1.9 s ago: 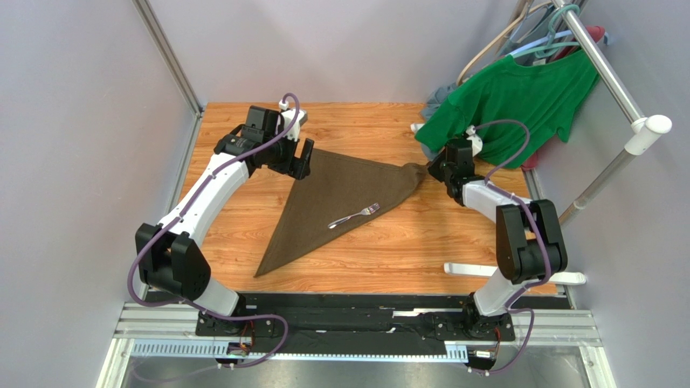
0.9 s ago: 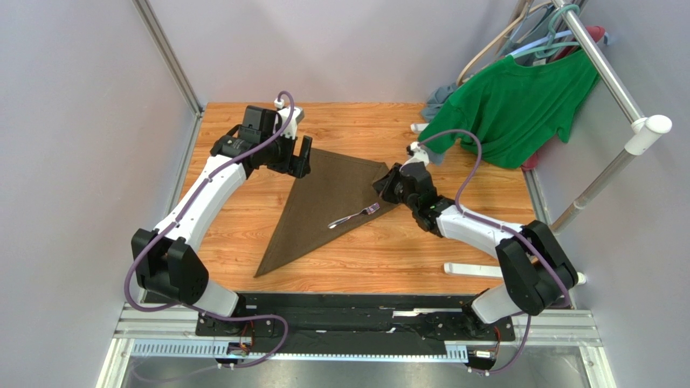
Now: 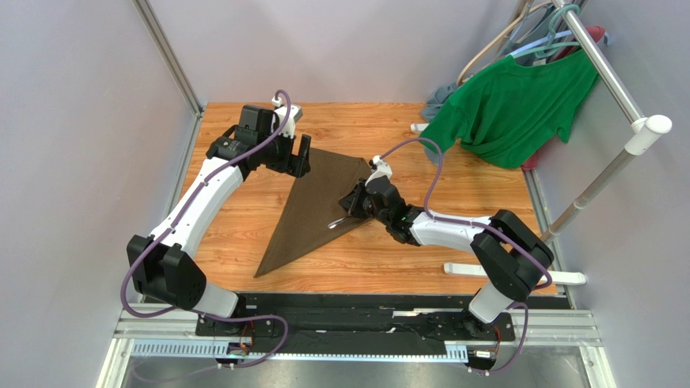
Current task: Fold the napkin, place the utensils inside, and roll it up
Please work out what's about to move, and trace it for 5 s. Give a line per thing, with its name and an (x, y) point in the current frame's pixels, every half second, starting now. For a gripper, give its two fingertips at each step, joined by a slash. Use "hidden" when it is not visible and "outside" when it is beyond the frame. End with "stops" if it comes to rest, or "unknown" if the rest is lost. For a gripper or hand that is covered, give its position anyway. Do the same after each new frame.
robot's left gripper: (284, 160)/(309, 168) (284, 160)/(309, 168) (285, 161)/(309, 169) (285, 161)/(309, 169) (282, 159)/(308, 167) (189, 172)/(216, 157) (182, 174)/(205, 157) (192, 172)/(214, 157) (197, 171)/(218, 157) stops
robot's right gripper: (341, 201)/(341, 201) (330, 202)/(330, 202) (323, 206)/(323, 206) (321, 214)/(321, 214) (319, 223)/(332, 220) (284, 242)/(294, 231) (266, 281)/(271, 269) (262, 285)/(266, 271) (259, 281)/(263, 268) (258, 277)/(261, 268) (261, 267)/(261, 267)

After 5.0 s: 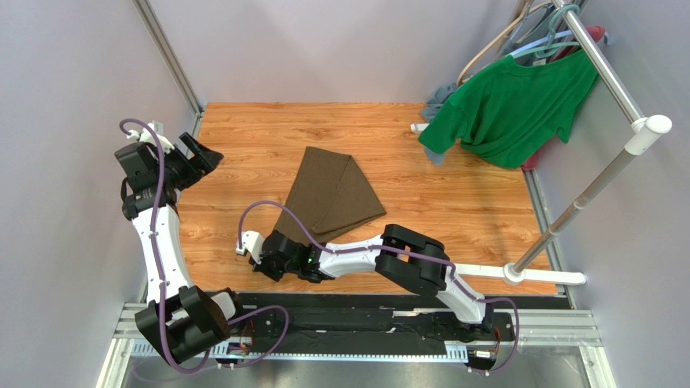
brown cloth napkin: (323, 205) (332, 194) (329, 196) (332, 195) (336, 192) stops
robot's left gripper: (200, 169)/(220, 155) (201, 168)/(221, 154) (202, 168)/(222, 154) (203, 168)/(223, 154) (203, 168)/(223, 154) (203, 168)/(223, 154) (228, 166)/(248, 156) (272, 180)/(292, 174) (282, 202)/(298, 192) (297, 201)/(307, 195) (310, 190)/(320, 185)
robot's right gripper: (261, 266)/(261, 266) (272, 238)/(272, 238) (293, 197)/(293, 197) (309, 190)/(309, 190) (336, 183)/(336, 183) (362, 187)/(362, 187) (371, 193)/(371, 193) (373, 201)/(374, 201) (368, 193)/(384, 193) (367, 198)/(383, 199) (367, 206)/(379, 209)

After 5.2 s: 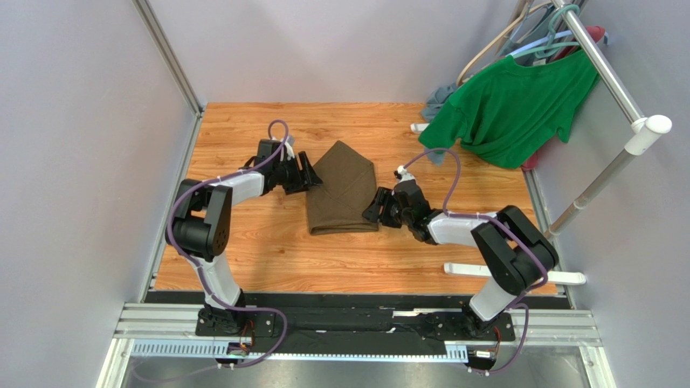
robot's left gripper: (308, 188)/(322, 182) (297, 197)/(309, 193) (310, 209)/(319, 208) (316, 212)/(323, 210) (317, 220)/(325, 218) (319, 219)/(326, 217) (318, 214)/(326, 213) (317, 222)/(324, 221) (316, 224)/(323, 222) (317, 224)/(324, 223) (312, 220)/(328, 218)
robot's right gripper: (364, 213)/(378, 216) (373, 202)/(387, 203) (365, 215)/(377, 215) (363, 216)/(372, 216) (367, 217)/(369, 217) (367, 216)/(367, 216) (371, 217)/(372, 217) (370, 221)/(371, 221) (366, 226)/(379, 225) (365, 222)/(379, 222) (367, 227)/(371, 227)

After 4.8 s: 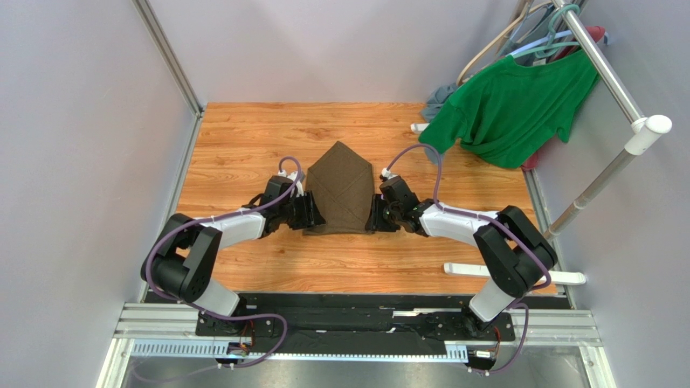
brown cloth napkin: (340, 193) (341, 194) (347, 201) (349, 203) (349, 203) (349, 203) (349, 203) (349, 204) stops
robot's left gripper: (315, 223)/(325, 221) (300, 208)/(320, 207) (294, 214)/(311, 212) (284, 208)/(300, 205) (281, 212)/(297, 207) (281, 212)/(297, 207) (282, 212)/(298, 207) (280, 213)/(296, 209) (289, 221)/(305, 218) (300, 237)/(314, 232) (311, 236)/(313, 235)
robot's right gripper: (367, 226)/(373, 227) (369, 229)/(370, 229) (362, 247)/(374, 248) (331, 236)/(341, 225) (332, 248)/(337, 234) (333, 245)/(336, 235) (334, 237)/(334, 236) (336, 239)/(336, 239) stops

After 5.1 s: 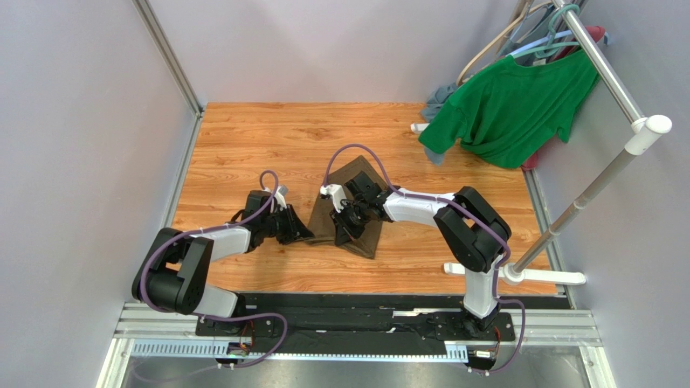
robot's left gripper: (312, 236)/(313, 235) (312, 235)/(312, 235) (308, 234)/(308, 234) (309, 236)/(309, 236) (310, 235)/(310, 235) (308, 234)/(308, 234) (302, 231)/(311, 224) (285, 216)/(299, 209) (299, 213)/(313, 217) (312, 223)/(325, 230) (324, 216)/(336, 224)
robot's right gripper: (337, 243)/(337, 243) (332, 246)/(338, 237) (326, 254)/(334, 235) (316, 255)/(324, 236) (321, 246)/(328, 231) (324, 246)/(330, 235) (324, 242)/(324, 242) (327, 244)/(327, 244) (330, 244)/(330, 244) (335, 233)/(335, 233) (337, 232)/(337, 232)

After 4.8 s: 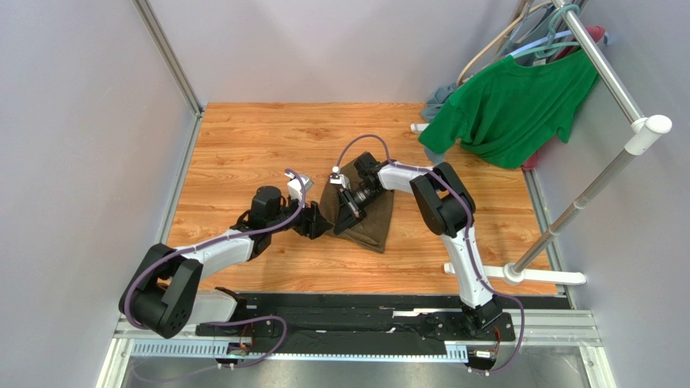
robot's left gripper: (321, 217)/(333, 225) (326, 218)/(338, 226) (328, 220)/(336, 225) (332, 225)/(334, 226) (335, 223)/(335, 223) (335, 226)/(335, 226) (336, 229)/(336, 229) (335, 229)/(335, 229) (334, 228)/(334, 228) (327, 222)/(336, 224) (304, 204)/(319, 206)
robot's right gripper: (337, 232)/(337, 232) (339, 230)/(339, 230) (339, 228)/(339, 228) (341, 227)/(341, 227) (341, 220)/(345, 222) (363, 224)/(372, 220) (354, 235)/(365, 221) (357, 243)/(366, 229) (367, 241)/(372, 234) (366, 239)/(366, 239) (358, 247)/(358, 247)

